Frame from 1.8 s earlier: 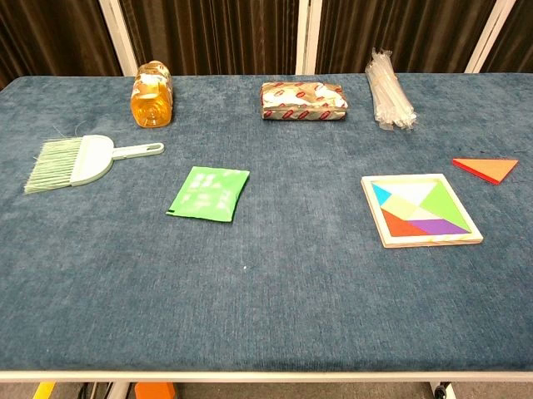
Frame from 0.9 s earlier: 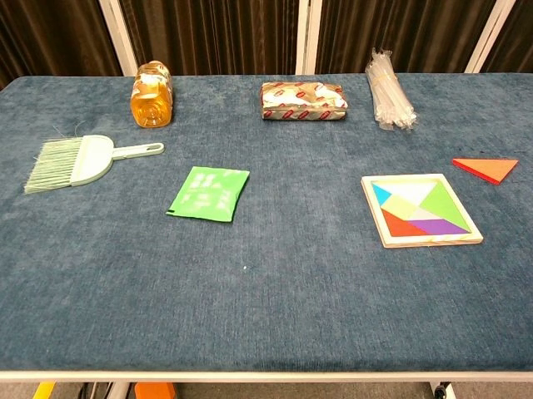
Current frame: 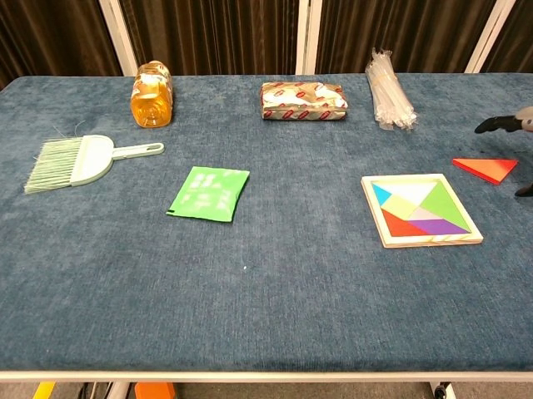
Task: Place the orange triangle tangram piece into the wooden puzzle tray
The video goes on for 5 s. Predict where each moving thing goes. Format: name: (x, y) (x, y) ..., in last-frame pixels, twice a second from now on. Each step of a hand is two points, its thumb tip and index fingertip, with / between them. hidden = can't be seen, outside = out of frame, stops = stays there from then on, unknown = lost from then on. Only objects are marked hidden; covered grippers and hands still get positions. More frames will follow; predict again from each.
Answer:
orange triangle tangram piece: (488, 169) (488, 169) (493, 174) (496, 171) (491, 168) (466, 160) (431, 159) (419, 176) (413, 184) (408, 189) (408, 192)
five-fingered robot hand: (516, 194)/(476, 131) (504, 196)/(471, 156) (501, 194)/(482, 165) (502, 188)/(485, 163) (495, 184)/(480, 159) (473, 176)/(456, 150) (437, 174)/(418, 151) (424, 191)/(407, 168) (419, 199)/(402, 176) (415, 205)/(399, 182) (416, 203)/(388, 168)

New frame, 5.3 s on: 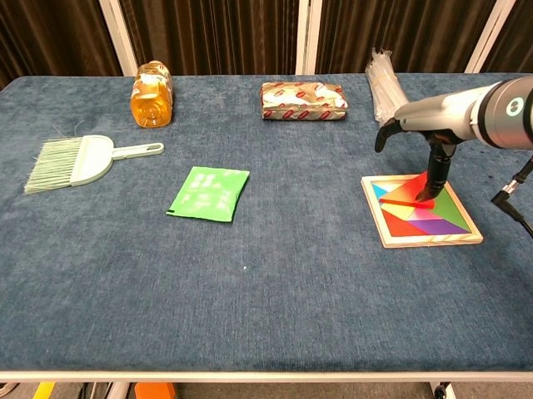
five-fingered robot hand: (418, 199)/(378, 150) (448, 187)/(396, 127) (457, 194)/(404, 135) (444, 203)/(398, 151) (441, 211)/(402, 173) (438, 212)/(407, 181) (437, 209)/(414, 183) (435, 202)/(415, 176) (426, 196)/(407, 171) (427, 195)/(409, 171) (430, 197)/(412, 173)

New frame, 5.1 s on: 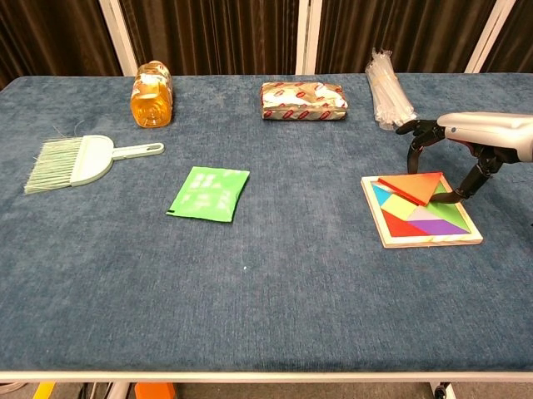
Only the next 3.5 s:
five-fingered robot hand: (431, 198)/(412, 174) (429, 194)/(412, 169) (425, 194)/(410, 169) (423, 196)/(408, 171) (424, 199)/(394, 153) (442, 193)/(401, 121) (470, 180)/(427, 93) outside

